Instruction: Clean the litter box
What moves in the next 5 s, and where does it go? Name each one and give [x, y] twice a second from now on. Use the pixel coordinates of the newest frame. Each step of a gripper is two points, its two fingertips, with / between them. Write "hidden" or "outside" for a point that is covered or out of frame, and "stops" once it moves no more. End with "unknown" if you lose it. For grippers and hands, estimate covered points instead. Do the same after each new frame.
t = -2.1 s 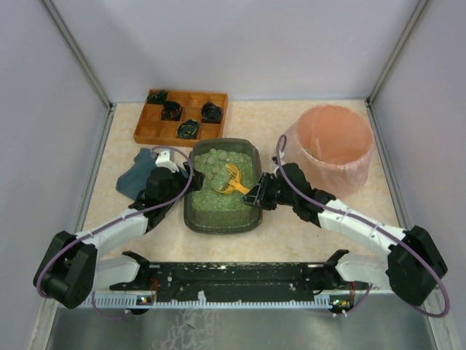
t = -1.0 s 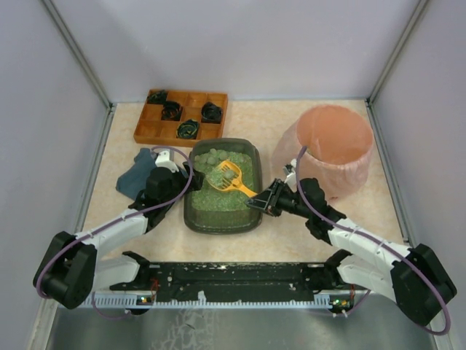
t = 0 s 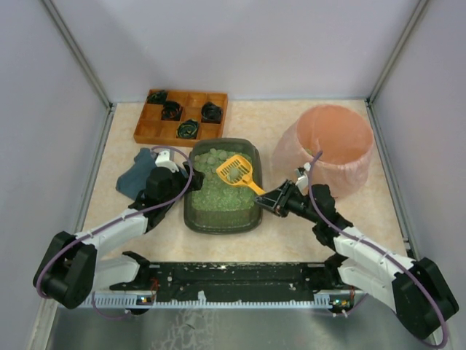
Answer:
green litter clump: [234, 174] [234, 171] [231, 178] [225, 175] [227, 170] [234, 167] [239, 165] [234, 172] [222, 169] [218, 169] [222, 162]

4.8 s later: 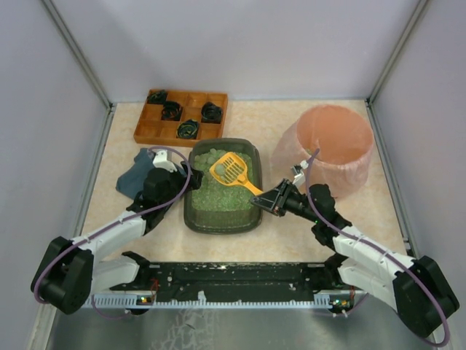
yellow litter scoop: [235, 175] [244, 155] [304, 143] [342, 140] [331, 143] [321, 132] [257, 153] [236, 169] [229, 183] stops
green litter clump: [220, 169] [226, 147] [290, 135] [331, 133] [311, 141] [319, 155] hidden [319, 156] stops
robot's right gripper: [251, 199]/[252, 200] [258, 182]/[260, 183] [317, 164]/[319, 167] [333, 171]/[337, 173] [327, 173]/[332, 174] [323, 164]/[328, 164] [265, 179]/[269, 179] [239, 190]/[243, 191] [233, 199]/[236, 201] [228, 195]/[231, 198] [228, 193]/[230, 197]

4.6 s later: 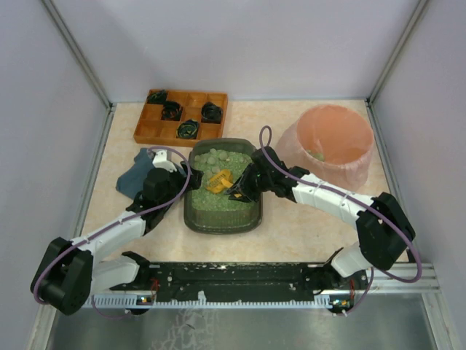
yellow litter scoop: [224, 184] [227, 184] [231, 184] [226, 182] [220, 180] [226, 181] [227, 182] [229, 182] [231, 182] [236, 178] [240, 176]
green litter clump: [216, 170] [216, 170] [216, 170] [217, 169] [218, 168] [225, 169] [224, 168] [226, 169] [228, 170] [234, 166] [239, 166]
green litter clump: [208, 175] [208, 175] [208, 175] [209, 174] [210, 173] [216, 174] [217, 174] [219, 174] [222, 175] [226, 170] [231, 169]
blue-grey cloth: [139, 176] [139, 176] [139, 176] [139, 176] [139, 176] [139, 176] [139, 176] [144, 179] [149, 183] [151, 183] [153, 183]
robot's left gripper: [184, 175]/[202, 172] [184, 175]/[202, 172] [184, 175]/[202, 172] [184, 175]/[202, 172] [184, 175]/[202, 172] [184, 175]/[202, 172] [184, 175]/[202, 172] [178, 176]/[196, 171] [178, 182]/[197, 177] [174, 176]/[195, 176] [170, 176]/[192, 175]
robot's right gripper: [226, 195]/[229, 197] [228, 193]/[230, 196] [231, 191]/[234, 194] [223, 188]/[225, 192] [218, 191]/[220, 194] [227, 197]/[229, 200] [231, 201]/[233, 203] [233, 206]/[235, 207] [240, 210]/[241, 212] [244, 205]/[245, 206] [248, 205]/[249, 206]

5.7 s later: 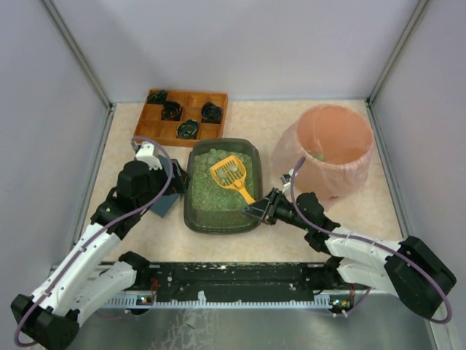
yellow litter scoop: [233, 179] [235, 177] [235, 161] [256, 134] [304, 122] [331, 128] [341, 132] [346, 133] [335, 124] [299, 118] [285, 134]
green litter clump: [233, 168] [236, 170] [236, 152] [257, 121] [305, 110] [329, 122] [339, 131] [344, 138] hidden [287, 118] [256, 136]
green litter clump: [221, 174] [228, 179] [228, 163] [248, 133] [295, 118] [324, 127] [334, 133] hidden hidden hidden hidden
robot's right gripper: [242, 208]/[243, 209] [242, 209]/[243, 210] [243, 196]/[244, 197] [256, 170]/[258, 171] [300, 151]/[301, 153] [323, 160]/[327, 162] [335, 168]/[340, 169] [346, 170]/[351, 171] [340, 155]/[346, 156] [296, 162]/[300, 161] [289, 167]/[292, 167]

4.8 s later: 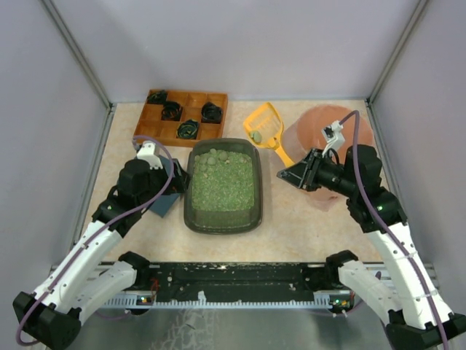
yellow litter scoop: [269, 135] [316, 132] [348, 130] hidden [341, 113] [282, 124] [231, 183] [223, 186] [219, 196] [218, 198] [217, 203]
green litter clump: [256, 136] hidden hidden [325, 160] [327, 161] hidden [327, 161] stops
robot's right gripper: [280, 172]/[282, 172] [327, 154]/[331, 155] [344, 172]/[349, 172] [339, 173]/[344, 172] [337, 159]/[342, 158] [288, 166]/[291, 165] [236, 213]/[240, 213] [223, 205]/[227, 206] [221, 219]/[225, 220] [221, 221]/[227, 223] [232, 225]/[242, 229]

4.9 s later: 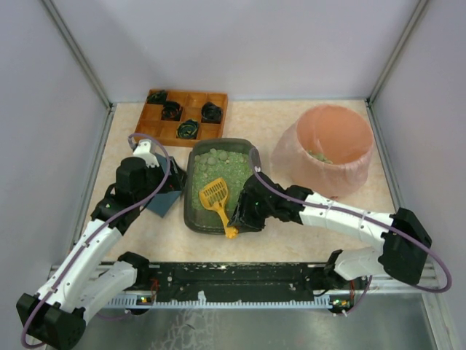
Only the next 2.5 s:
robot's left gripper: [164, 175]/[186, 173] [164, 175]/[186, 173] [163, 173]/[185, 171] [158, 178]/[180, 178] [153, 178]/[176, 179] [154, 179]/[177, 179]
robot's right gripper: [229, 225]/[239, 228] [245, 210]/[263, 213] [264, 185]/[290, 180] [279, 193]/[307, 186] [289, 196]/[317, 190] [291, 195]/[318, 189]

